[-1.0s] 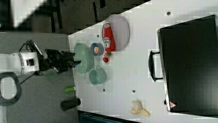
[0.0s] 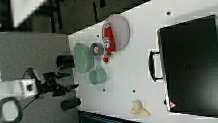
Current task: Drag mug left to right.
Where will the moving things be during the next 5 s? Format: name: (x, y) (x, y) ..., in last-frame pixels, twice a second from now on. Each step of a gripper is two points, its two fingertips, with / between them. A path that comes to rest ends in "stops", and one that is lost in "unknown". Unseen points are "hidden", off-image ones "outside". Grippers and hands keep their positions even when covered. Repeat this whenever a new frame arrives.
green mug: (98, 76) (98, 76) (98, 76) (98, 76) (98, 76) (99, 76) (101, 76) (106, 76) (111, 75) (117, 74) (123, 74)
robot gripper: (79, 85)/(71, 74) (88, 86)/(81, 79) (96, 86)/(90, 82) (102, 83)/(97, 82) (108, 80)/(104, 81) (109, 78)/(105, 79) (110, 76)/(106, 77) (115, 75)/(111, 75) (121, 74)/(117, 74) (127, 73)/(123, 73) (134, 72)/(130, 73)

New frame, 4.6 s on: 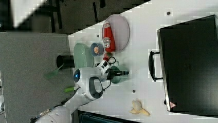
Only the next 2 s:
green mug: (118, 74) (125, 73) (131, 73) (133, 73) (135, 72)
robot gripper: (129, 73)/(125, 73) (136, 72)/(132, 73) (141, 72)/(136, 72) (141, 73)/(133, 70) (141, 73)/(129, 67)

